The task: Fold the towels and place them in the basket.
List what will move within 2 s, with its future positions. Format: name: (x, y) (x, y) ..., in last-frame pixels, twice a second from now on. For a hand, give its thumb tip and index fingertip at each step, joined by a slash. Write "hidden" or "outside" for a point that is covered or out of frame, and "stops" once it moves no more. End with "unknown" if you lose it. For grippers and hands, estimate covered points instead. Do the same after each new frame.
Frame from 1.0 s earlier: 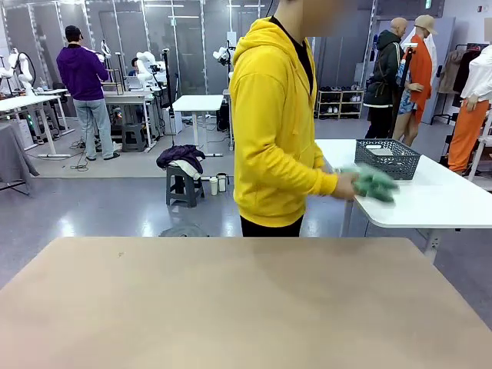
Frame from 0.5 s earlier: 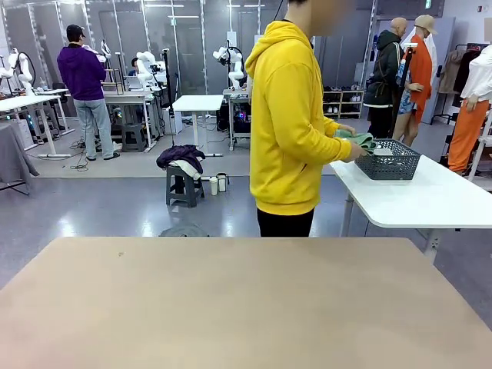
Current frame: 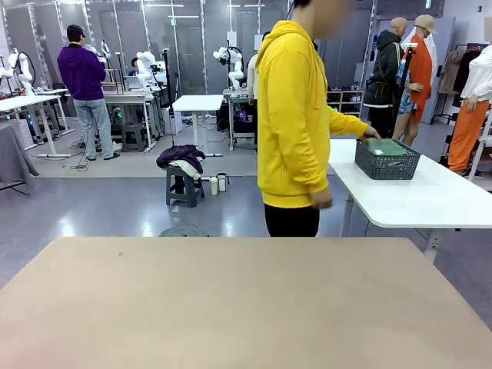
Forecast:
hand on the left: (331, 204)/(326, 208) (310, 214)/(301, 219) (321, 213)/(315, 220) (333, 212)/(329, 221) (336, 221)/(334, 230)
hand on the right: (372, 138)/(381, 139) (375, 151)/(384, 151) outside outside outside

